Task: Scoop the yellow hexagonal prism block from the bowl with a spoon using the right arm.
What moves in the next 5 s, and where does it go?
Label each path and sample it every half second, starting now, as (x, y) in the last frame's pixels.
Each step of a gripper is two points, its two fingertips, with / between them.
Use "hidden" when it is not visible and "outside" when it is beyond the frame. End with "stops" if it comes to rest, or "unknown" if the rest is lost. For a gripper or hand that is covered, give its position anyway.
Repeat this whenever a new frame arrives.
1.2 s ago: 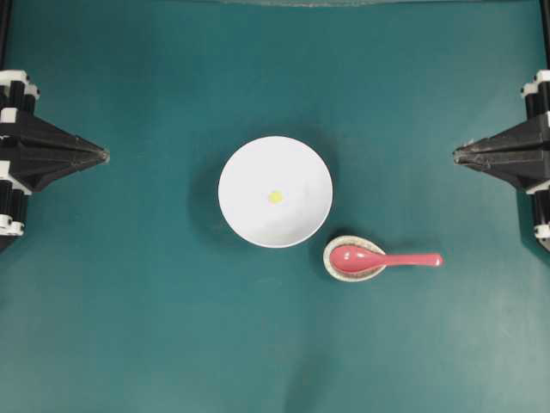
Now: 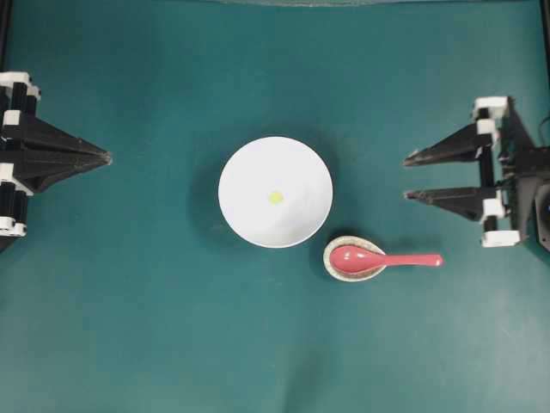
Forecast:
red spoon: (381, 259) (381, 259) (381, 259) (381, 259) (381, 259) (381, 259) (381, 259) (380, 259) (377, 257) (369, 241) (354, 211)
robot's right gripper: (414, 206)/(411, 150) (405, 234)/(401, 183) (406, 260)/(402, 212) (407, 277)/(403, 230) (403, 274)/(401, 228) (403, 277)/(401, 231) (404, 278)/(401, 232) (404, 278)/(401, 234) (399, 274)/(397, 243) (397, 261)/(395, 229) (368, 211)/(370, 178)

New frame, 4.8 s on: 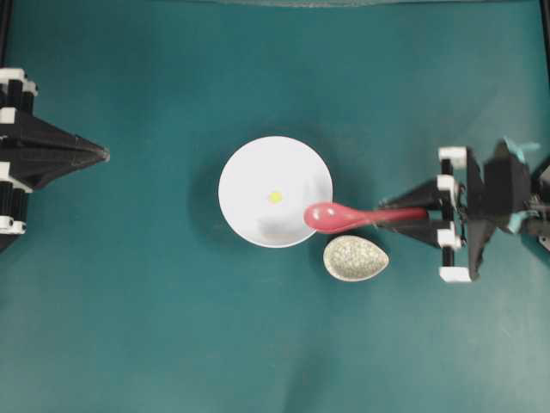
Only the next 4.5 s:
red spoon: (361, 217) (344, 203) (326, 189) (314, 190) (306, 194) (290, 194) (270, 186) (265, 176) (284, 172) (313, 169)
yellow hexagonal block: (275, 197) (275, 197) (275, 197) (275, 197) (273, 197) (262, 192) (243, 185) (235, 177) (245, 173) (271, 169)
robot's right gripper: (382, 232)/(383, 199) (357, 188)/(360, 156) (346, 194)/(348, 163) (327, 198)/(329, 168) (326, 201)/(328, 172) (313, 200)/(316, 171) (293, 192)/(297, 163) (284, 184)/(288, 155) (298, 186)/(302, 154) (335, 185)/(340, 150)

